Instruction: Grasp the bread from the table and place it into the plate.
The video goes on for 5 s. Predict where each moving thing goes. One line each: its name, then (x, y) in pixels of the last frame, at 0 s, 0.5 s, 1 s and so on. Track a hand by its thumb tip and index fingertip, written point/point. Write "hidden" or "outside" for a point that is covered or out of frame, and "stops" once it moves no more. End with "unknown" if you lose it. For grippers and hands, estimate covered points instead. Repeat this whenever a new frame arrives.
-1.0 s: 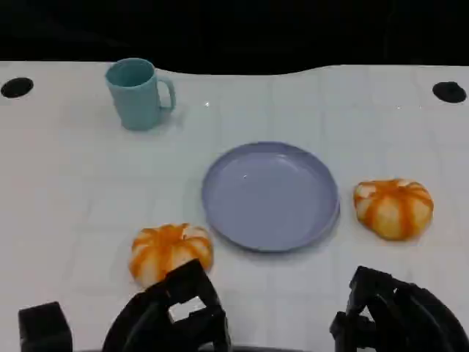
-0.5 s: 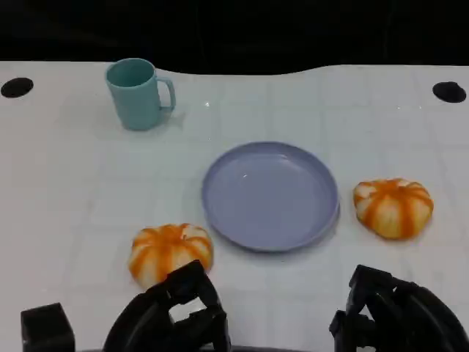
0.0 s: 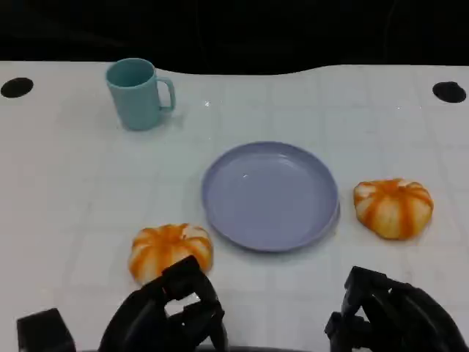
orange striped round bread: (171, 257) (171, 257) (171, 257) (171, 257) (171, 257) (172, 252) (169, 246) (168, 233) (179, 185) (216, 165) (237, 171)
left robot hand: (223, 348)/(218, 309) (231, 305)/(237, 238) (201, 296)/(215, 215) (186, 292)/(203, 215) (180, 293)/(196, 230) (177, 283)/(191, 231) (184, 275)/(190, 230) (182, 264)/(184, 217) (190, 222)/(190, 172) (221, 204)/(226, 153) (239, 209)/(248, 159)

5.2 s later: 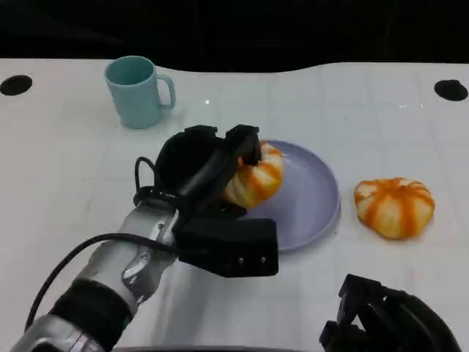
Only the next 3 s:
orange striped round bread: (245, 174) (257, 191) (267, 210) stops
left robot hand: (246, 210)/(256, 162) (254, 214)/(269, 153) (258, 217)/(280, 142) (269, 224)/(277, 151) (256, 271)/(258, 211) (244, 319)/(238, 271) (236, 348)/(226, 307)

